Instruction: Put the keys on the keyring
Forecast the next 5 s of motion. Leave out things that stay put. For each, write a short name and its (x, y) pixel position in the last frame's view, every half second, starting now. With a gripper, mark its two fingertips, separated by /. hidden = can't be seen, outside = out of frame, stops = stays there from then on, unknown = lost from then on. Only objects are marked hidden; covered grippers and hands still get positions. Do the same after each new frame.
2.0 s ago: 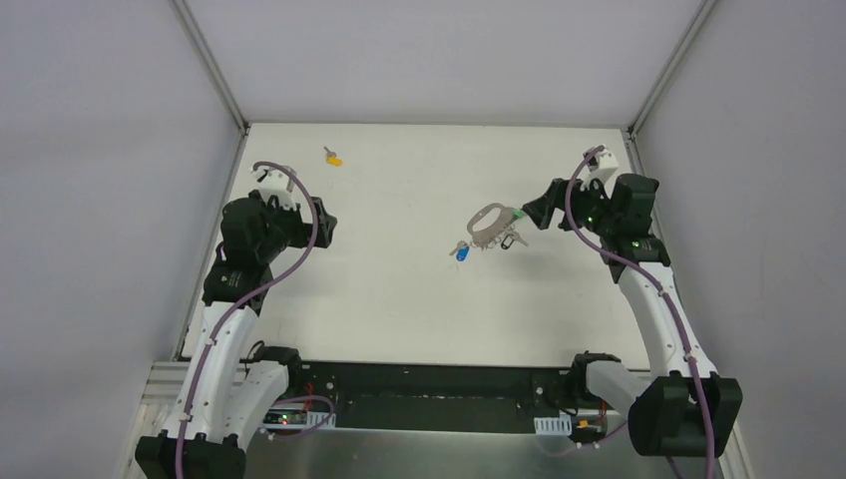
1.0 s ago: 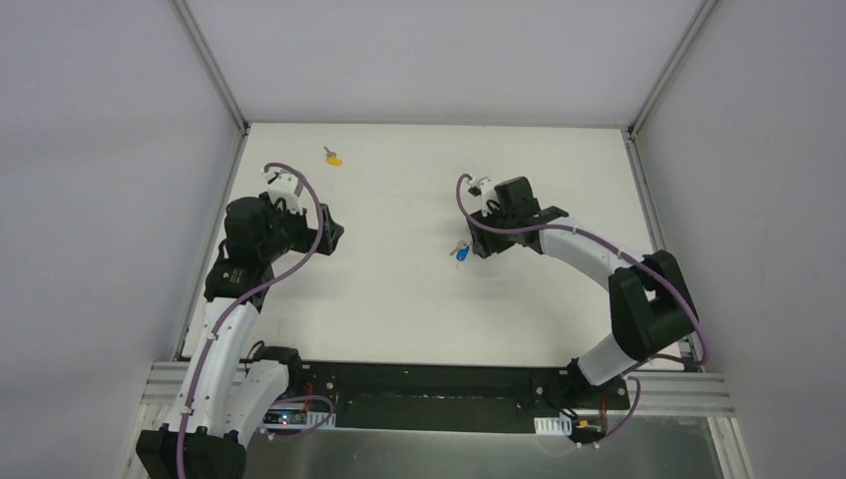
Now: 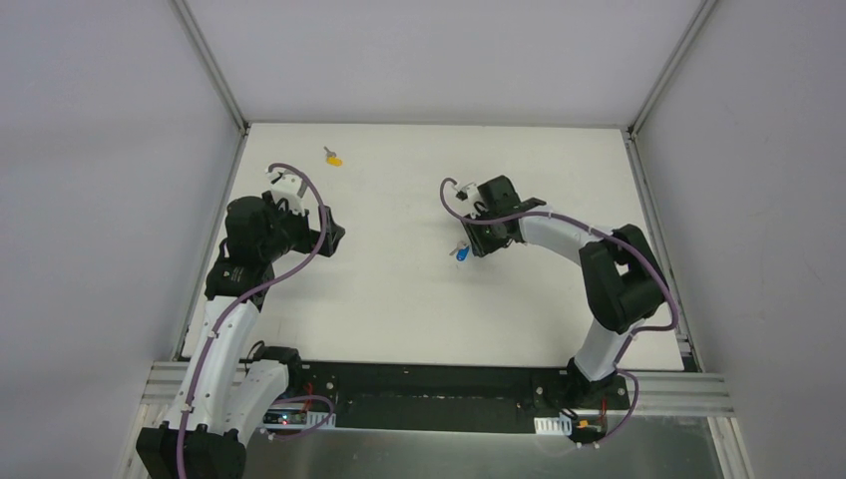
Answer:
metal keyring with tagged keys: (492, 230) (492, 230) (492, 230) (492, 229) (492, 229) (492, 229) (468, 250) (451, 262) (441, 270) (447, 269) (448, 274)
robot's left gripper: (306, 217)/(343, 228) (307, 217)/(344, 228) (307, 218)/(343, 229) (307, 218)/(343, 229) (307, 216)/(343, 227) (308, 219)/(344, 230) (329, 206)/(355, 220) (399, 208)/(409, 227) (434, 225)/(438, 237) (445, 235)/(447, 242) (447, 240)/(448, 244)
robot's right gripper: (475, 252)/(484, 247) (476, 248)/(485, 243) (477, 239)/(486, 235) (478, 236)/(486, 233) (479, 236)/(482, 234) (479, 235)/(479, 235) (478, 223)/(478, 223) (462, 232)/(462, 232) (450, 240)/(450, 240) stops

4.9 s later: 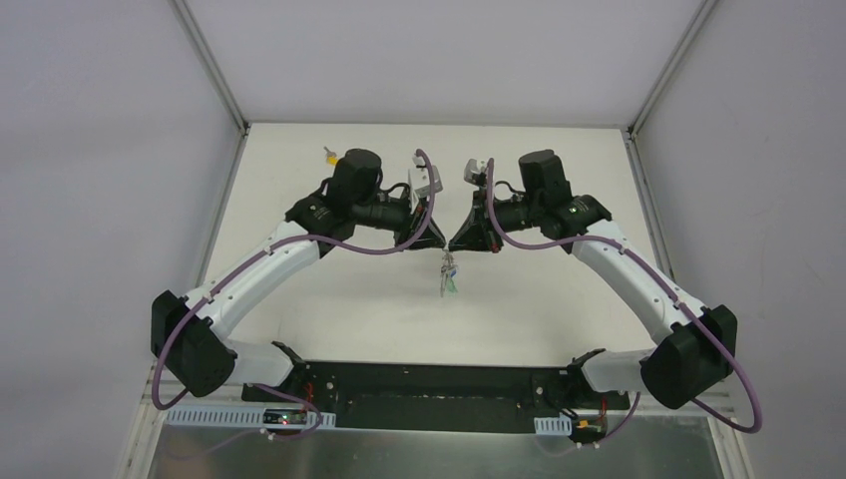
metal keyring with tagged keys: (448, 274) (444, 278) (442, 271) (440, 274) (421, 279) (396, 277) (431, 278) (436, 284) (437, 286) (441, 274) (446, 259)
robot's left gripper: (447, 238)/(448, 242) (449, 246)/(449, 247) (448, 246)/(449, 247) (443, 246)/(443, 247) (418, 253)/(418, 255) (401, 255)/(401, 256) (429, 256)/(429, 257) (440, 261)/(440, 262) (442, 262)/(442, 263) (443, 228)/(445, 233) (448, 222)/(449, 225)
robot's right gripper: (449, 247)/(449, 247) (448, 247)/(448, 247) (448, 246)/(448, 245) (448, 245)/(449, 242) (450, 248)/(451, 245) (449, 251)/(450, 247) (442, 260)/(443, 254) (442, 262)/(443, 256) (442, 262)/(442, 262) (443, 234)/(443, 234) (448, 223)/(448, 223)

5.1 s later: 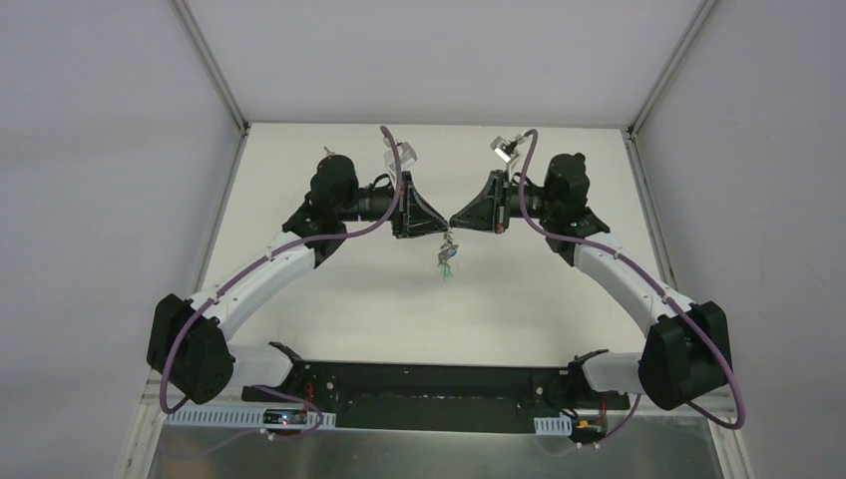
metal keyring with tagged keys: (447, 255) (447, 252) (446, 253) (435, 264) (431, 271) (436, 267) (437, 284) (438, 284) (440, 280) (443, 270) (445, 260)
robot's left gripper: (448, 221)/(449, 225) (449, 221)/(449, 222) (449, 223)/(449, 223) (437, 232)/(437, 232) (430, 245)/(431, 246) (437, 244)/(437, 245) (442, 252)/(442, 253) (442, 254)/(442, 255) (443, 254)/(443, 255) (445, 240)/(446, 244) (446, 232)/(447, 234)
robot's right gripper: (450, 220)/(450, 220) (451, 219)/(451, 219) (451, 220)/(451, 220) (453, 233)/(454, 228) (453, 244)/(454, 233) (442, 258)/(442, 247) (441, 258)/(441, 252) (442, 259)/(442, 256) (442, 259)/(442, 259) (445, 237)/(445, 237) (445, 231)/(445, 231)

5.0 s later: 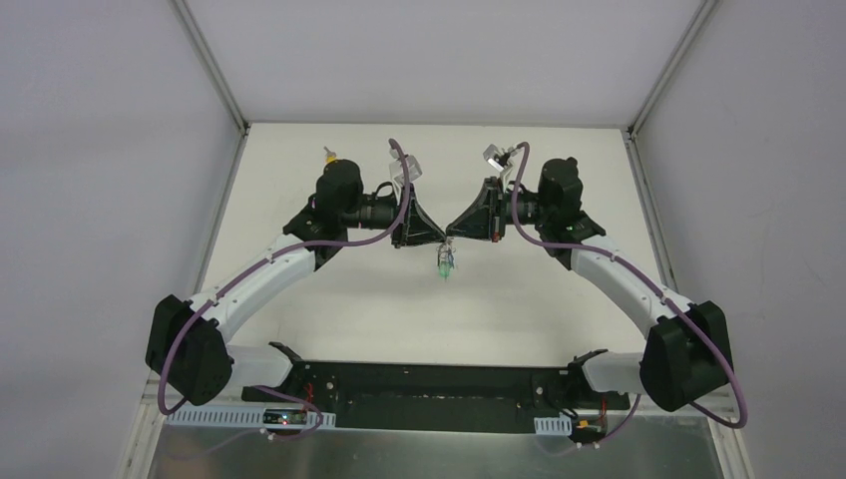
metal keyring with tagged keys: (446, 259) (443, 259) (443, 259) (444, 261) (444, 264) (444, 263) (438, 266) (418, 274) (401, 276) (389, 257) (351, 188)
robot's left gripper: (446, 232)/(446, 234) (446, 230)/(446, 231) (443, 225)/(444, 228) (443, 224)/(445, 228) (445, 229)/(446, 231) (447, 229)/(447, 230) (445, 234)/(445, 235) (415, 255)/(415, 256) (400, 254)/(400, 255) (385, 230)/(385, 232) (319, 141)/(321, 141)
robot's right gripper: (445, 231)/(445, 231) (445, 228)/(445, 228) (446, 231)/(446, 231) (447, 231)/(447, 231) (447, 230)/(447, 230) (447, 230)/(447, 230) (448, 235)/(448, 232) (457, 242)/(458, 230) (457, 240)/(460, 228) (456, 229)/(462, 218) (457, 227)/(464, 216)

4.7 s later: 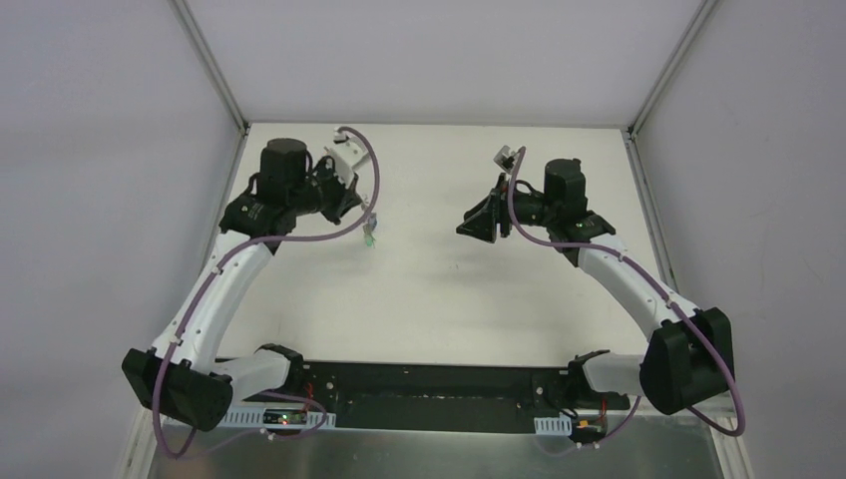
metal keyring with tagged keys: (369, 226) (334, 155) (318, 122) (335, 151) (370, 194) (401, 222) (345, 164) (318, 137) (327, 151) (334, 165) (341, 180)
robot's left gripper: (360, 197)/(361, 198) (297, 97)/(298, 97) (312, 110)/(313, 110) (337, 150)/(338, 150) (370, 187)/(371, 188) (386, 192)/(387, 192) (321, 133)/(322, 133) (305, 117)/(306, 117) (322, 153)/(322, 154) (336, 176)/(336, 177) (340, 191)/(341, 192)
robot's right gripper: (456, 228)/(463, 217) (459, 226)/(466, 215) (468, 221)/(476, 212) (469, 221)/(476, 212) (475, 220)/(483, 211) stops

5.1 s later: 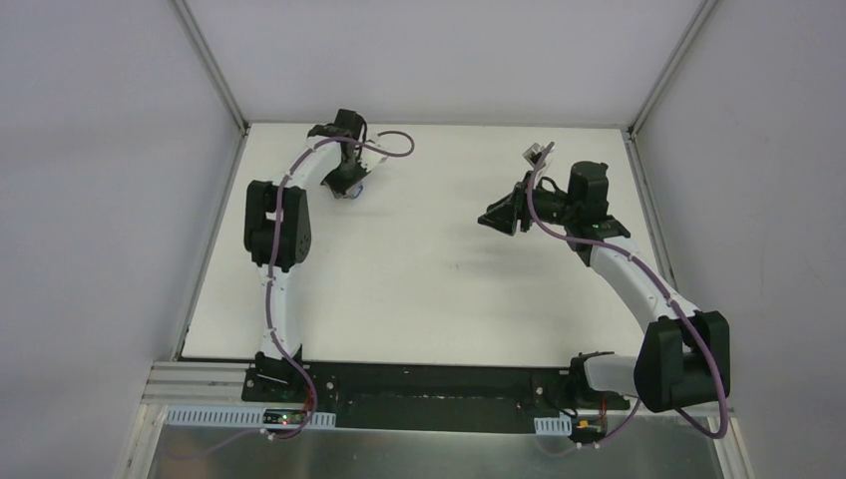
metal keyring with tagged keys: (344, 185) (359, 215) (361, 231) (336, 223) (300, 212) (286, 216) (293, 221) (303, 224) (302, 224) (314, 225) (356, 235)
key with yellow tag: hidden hidden hidden (377, 226) (377, 226) (378, 227) (378, 228) (378, 228) (380, 231) (404, 229) (457, 291)
robot's left gripper: (340, 195)/(341, 196) (364, 230)/(365, 230) (379, 243)/(379, 243) (336, 202)/(337, 202) (290, 193)/(291, 193) (274, 196)/(275, 197) (281, 197)/(282, 197) (283, 198)/(284, 198) (290, 203)/(291, 203) (301, 200)/(302, 201) (341, 212)/(342, 213)
robot's right gripper: (479, 218)/(486, 209) (479, 218)/(487, 209) (484, 213)/(492, 205) (461, 208)/(472, 199) (386, 223)/(400, 210) (361, 230)/(374, 216) (367, 229)/(375, 220) (372, 224)/(374, 222) (374, 223)/(374, 223) (396, 218)/(396, 218) (451, 285)/(451, 285)

